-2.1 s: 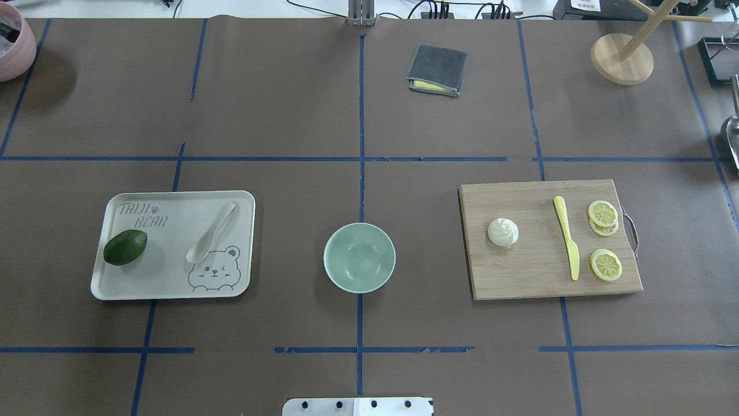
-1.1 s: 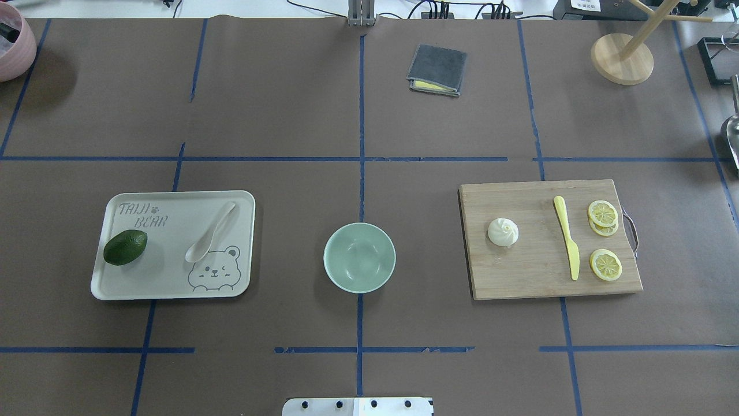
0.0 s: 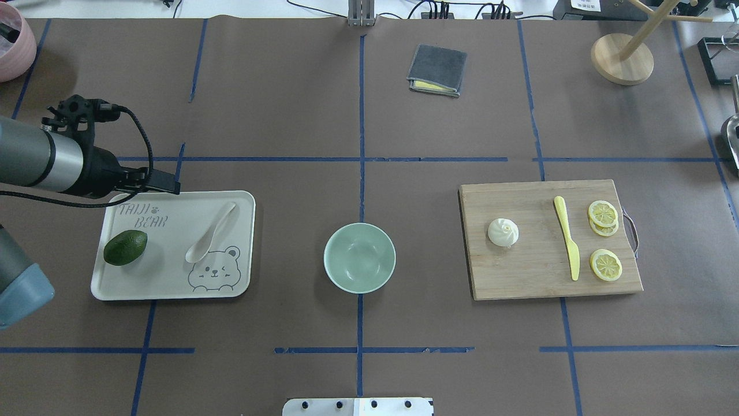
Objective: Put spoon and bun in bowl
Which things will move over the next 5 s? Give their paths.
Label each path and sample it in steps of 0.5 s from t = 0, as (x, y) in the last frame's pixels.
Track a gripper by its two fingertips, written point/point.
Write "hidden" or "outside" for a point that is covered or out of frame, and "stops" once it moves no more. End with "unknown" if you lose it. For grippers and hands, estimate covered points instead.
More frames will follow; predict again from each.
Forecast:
white ceramic spoon: (209, 235) (209, 235) (209, 235) (209, 235) (209, 235) (209, 235) (214, 232) (224, 226) (233, 221) (258, 218) (297, 218)
robot's left gripper: (132, 186)/(172, 187) (190, 204)/(232, 206) (207, 219)/(246, 221) (204, 222)/(241, 224) (205, 223)/(238, 225) (208, 224)/(236, 226) (215, 225)/(228, 226) (220, 220)/(223, 220) (222, 202)/(225, 202) (270, 193)/(273, 192) (306, 196)/(309, 194)
robot's right gripper: outside (688, 142)/(732, 150) (648, 144)/(692, 152) (626, 153)/(671, 161) (621, 155)/(666, 163) (619, 154)/(664, 163) (619, 154)/(664, 163) (614, 156)/(659, 164) (566, 168)/(611, 176) (506, 202)/(550, 208) (485, 223)/(527, 226)

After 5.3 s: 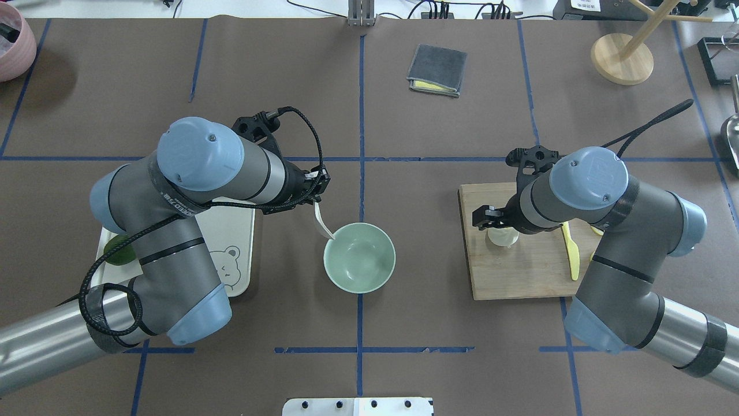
white ceramic spoon: (323, 217) (333, 225) (342, 233) (352, 239) (357, 243) (358, 247) (358, 247) (358, 247) (363, 243) stops
white steamed bun: (502, 232) (502, 228) (502, 224) (503, 218) (485, 209) (448, 208) (390, 219) (355, 249) (343, 256) stops
robot's left gripper: (313, 198)/(316, 197) (321, 197)/(323, 196) (330, 205)/(333, 203) (344, 219)/(346, 218) (328, 217)/(351, 204) (257, 177)/(302, 163) (166, 137)/(215, 136) (114, 116)/(165, 122) (60, 94)/(112, 106) outside/(12, 91) outside
robot's right gripper: (482, 225)/(523, 228) (488, 227)/(517, 229) (498, 225)/(503, 225) (502, 210)/(507, 211) (495, 205)/(499, 205) (435, 199)/(439, 200) (375, 222)/(379, 223) (355, 243)/(369, 245) (339, 241)/(385, 248) (350, 227)/(396, 236) (433, 174)/(477, 182)

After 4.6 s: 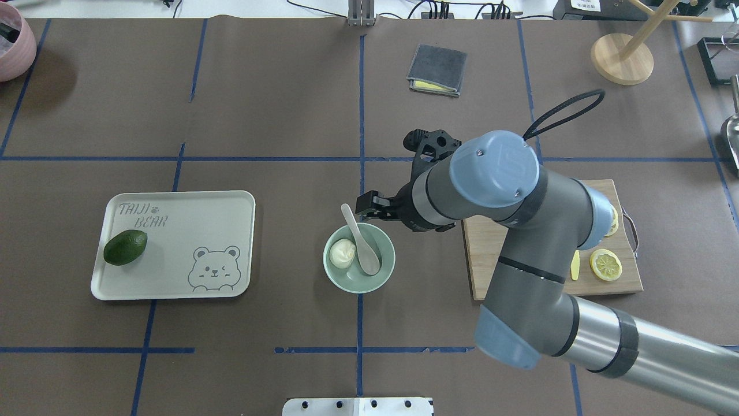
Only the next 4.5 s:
robot's right gripper: (366, 215)/(412, 225) (467, 161)/(511, 168) (615, 148)/(657, 142) outside outside outside outside stops

